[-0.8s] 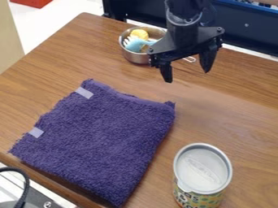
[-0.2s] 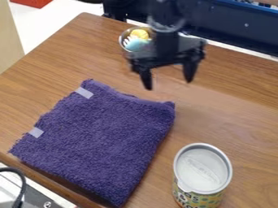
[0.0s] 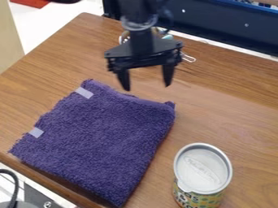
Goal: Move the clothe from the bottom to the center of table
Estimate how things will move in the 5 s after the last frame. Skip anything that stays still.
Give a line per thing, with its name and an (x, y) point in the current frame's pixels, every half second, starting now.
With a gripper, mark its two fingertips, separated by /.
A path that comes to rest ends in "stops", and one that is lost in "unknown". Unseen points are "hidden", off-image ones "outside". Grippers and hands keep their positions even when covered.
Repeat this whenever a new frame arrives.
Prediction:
purple towel: (99, 139) (99, 139) (100, 137) (104, 133) (116, 115) (139, 111) (165, 109) (193, 112) (211, 113) (213, 113) (207, 116)
black robot gripper: (127, 90)/(167, 86) (112, 112)/(132, 111) (105, 126)/(112, 127) (109, 129)/(116, 130) (122, 116)/(129, 116) (146, 112)/(153, 112) (173, 113)/(180, 113) (199, 114)/(207, 114) (218, 114)/(225, 115) (220, 112)/(231, 112) (212, 101)/(239, 102)

